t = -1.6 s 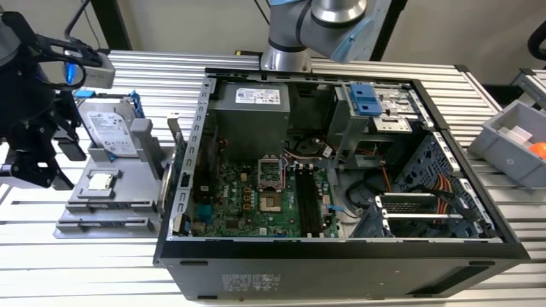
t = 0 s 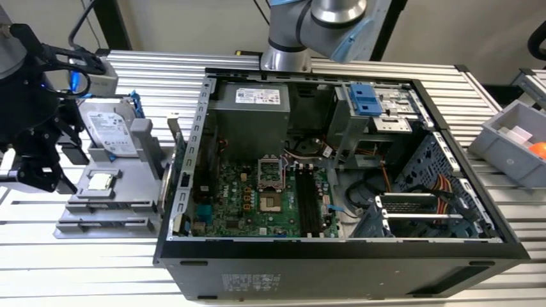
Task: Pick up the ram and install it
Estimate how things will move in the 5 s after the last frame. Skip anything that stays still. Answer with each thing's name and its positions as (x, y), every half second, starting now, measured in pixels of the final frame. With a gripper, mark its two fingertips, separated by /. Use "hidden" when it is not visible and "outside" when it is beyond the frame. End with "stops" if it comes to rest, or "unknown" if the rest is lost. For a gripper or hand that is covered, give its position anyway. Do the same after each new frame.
gripper: (82, 147)/(59, 200) (83, 149)/(60, 201) (84, 150)/(61, 202) (85, 151)/(63, 203) (87, 153)/(65, 205) (87, 157)/(65, 209) (87, 159)/(66, 211) (88, 160)/(67, 213) (89, 162)/(68, 214) stops

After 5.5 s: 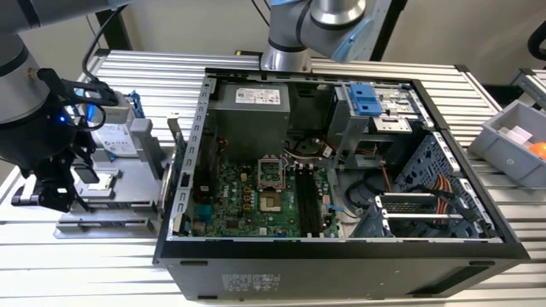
gripper: (92, 167)/(72, 218) (93, 168)/(73, 219) (94, 169)/(74, 220) (95, 170)/(75, 221) (96, 172)/(76, 223) (96, 173)/(77, 224) (97, 175)/(78, 225) (98, 177)/(78, 227) (99, 178)/(79, 228) stops

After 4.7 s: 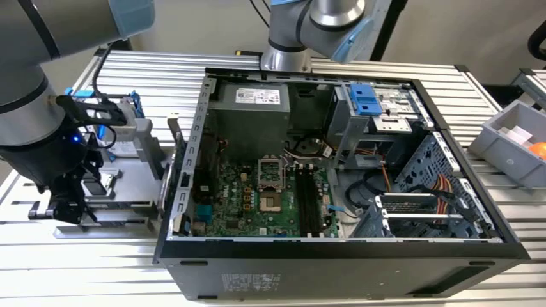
gripper: (100, 180)/(81, 230) (101, 181)/(82, 231) (102, 183)/(83, 232) (102, 184)/(84, 234) (103, 185)/(85, 235) (103, 187)/(86, 236) (104, 188)/(86, 237) (105, 189)/(87, 238) (106, 191)/(89, 240) stops

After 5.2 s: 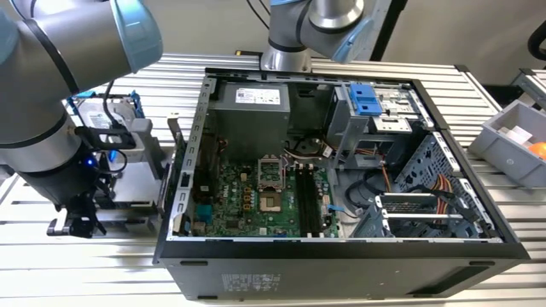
gripper: (108, 195)/(91, 243) (109, 196)/(92, 244) (109, 198)/(92, 246) (109, 198)/(92, 247) (109, 199)/(92, 247) (109, 199)/(92, 247) (104, 225)/(104, 225) stops

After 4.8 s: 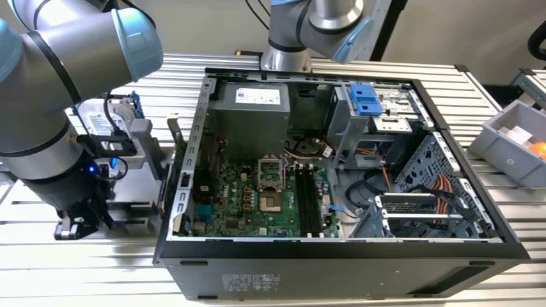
RAM stick: (103, 225) (103, 225) (103, 225) (103, 224) (101, 221) (98, 218) (96, 216) (95, 214) (93, 212) stops
gripper: (104, 226)/(104, 226) (104, 226)/(104, 226) (104, 226)/(104, 226) (103, 225)/(103, 225) (102, 223)/(102, 223) (99, 219)/(99, 219) (97, 217)/(97, 217) (95, 214)/(95, 214) (93, 213)/(93, 213) (92, 211)/(92, 211) (90, 209)/(90, 209)

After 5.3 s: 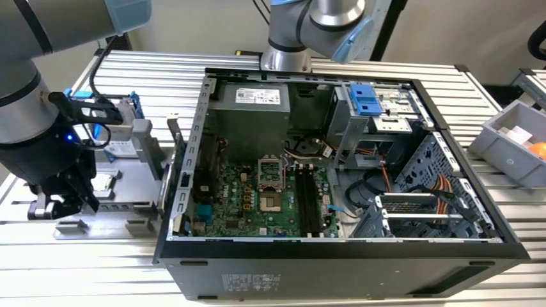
RAM stick: (90, 208) (88, 206) (87, 204) (86, 202) (84, 200) (82, 198) (81, 196) (79, 193) (77, 190) (76, 187) (73, 184)
gripper: (89, 207)/(89, 207) (88, 205)/(88, 205) (86, 203)/(86, 203) (85, 202)/(85, 202) (83, 200)/(83, 200) (82, 197)/(82, 197) (80, 195)/(80, 195) (77, 192)/(77, 192) (76, 190)/(76, 190) (74, 188)/(74, 188) (71, 184)/(71, 184)

